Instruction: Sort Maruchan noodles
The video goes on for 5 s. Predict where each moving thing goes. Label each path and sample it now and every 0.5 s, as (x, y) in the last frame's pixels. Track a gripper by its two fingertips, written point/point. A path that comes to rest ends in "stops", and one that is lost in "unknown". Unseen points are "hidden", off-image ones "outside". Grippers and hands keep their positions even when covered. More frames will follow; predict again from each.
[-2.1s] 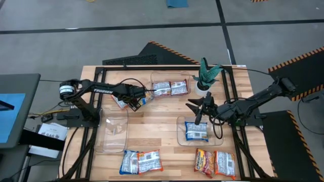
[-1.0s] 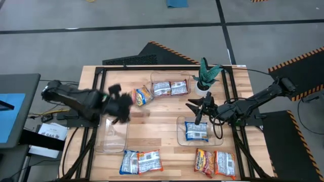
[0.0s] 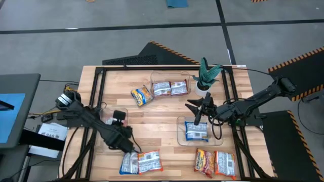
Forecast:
robot's left gripper: (116, 123)/(116, 123) (114, 120)/(114, 121) (110, 120)/(109, 126) (119, 115)/(118, 122) (139, 106)/(141, 113) (146, 96)/(148, 102) (146, 98)/(149, 104) (143, 99)/(146, 104) (141, 99)/(144, 104) (139, 100)/(141, 102) (138, 99)/(138, 99)

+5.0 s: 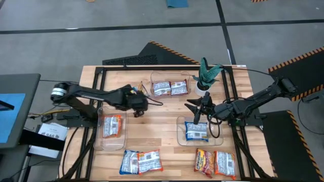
blue and yellow noodle packet: (137, 92) (161, 110) (184, 127) (191, 132) (193, 131) (188, 132) stops
robot's left gripper: (138, 99)/(138, 99) (156, 117)/(156, 117) (174, 130)/(174, 130) (180, 133)/(180, 133) (183, 130)/(182, 131) (183, 121)/(181, 127) (153, 111)/(152, 118) (136, 109)/(135, 116) stops
robot's right gripper: (185, 104)/(187, 100) (188, 103)/(189, 99) (197, 103)/(197, 99) (196, 104)/(197, 100) stops

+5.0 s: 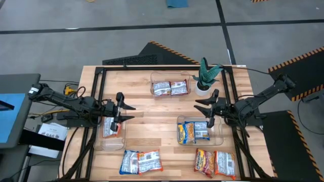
robot's left gripper: (136, 109)/(135, 116) (136, 111)/(134, 118) (136, 111)/(134, 118) (135, 111)/(134, 118) (134, 111)/(133, 118) (128, 109)/(127, 116) (127, 109)/(125, 116) (126, 108)/(124, 115) (126, 107)/(125, 114) (140, 125)/(137, 131) (142, 153)/(138, 159)

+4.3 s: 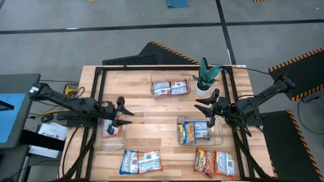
orange noodle packet: (150, 162) (150, 162) (150, 162) (150, 162) (150, 162) (150, 162) (149, 159) (142, 147) (137, 134) stops
robot's left gripper: (134, 115)/(132, 122) (141, 145)/(137, 151) (143, 153)/(140, 159) (141, 146)/(138, 152) (141, 149)/(138, 155) (142, 150)/(138, 156) (143, 152)/(140, 155) (144, 149)/(144, 149) (134, 121)/(134, 121) (146, 130)/(145, 133) (145, 130)/(143, 139)

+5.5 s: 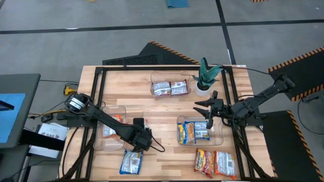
orange noodle packet: (137, 129) (142, 123) (131, 106) (119, 108) (117, 111) (117, 112) (118, 112) (125, 116) (128, 117) stops
robot's left gripper: (142, 130)/(142, 136) (147, 129)/(147, 129) (137, 114)/(137, 114) (124, 115)/(124, 115) (121, 118)/(121, 118) (122, 121)/(122, 121) (122, 120)/(122, 120) (128, 121)/(128, 121) (130, 120)/(130, 120) (131, 121)/(131, 121) (132, 122)/(132, 122)

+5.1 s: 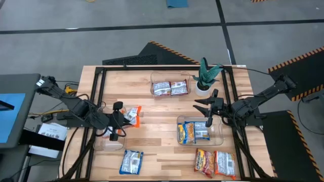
orange noodle packet: (129, 117) (123, 121) (116, 131) (113, 137) stops
robot's left gripper: (132, 123)/(132, 123) (125, 131)/(125, 131) (116, 138)/(116, 138) (118, 140)/(118, 146) (130, 118)/(130, 127) (130, 111)/(130, 120) (133, 112)/(131, 121) (133, 112)/(131, 121) (133, 113)/(131, 122) (131, 111)/(129, 120) (129, 110)/(127, 119)

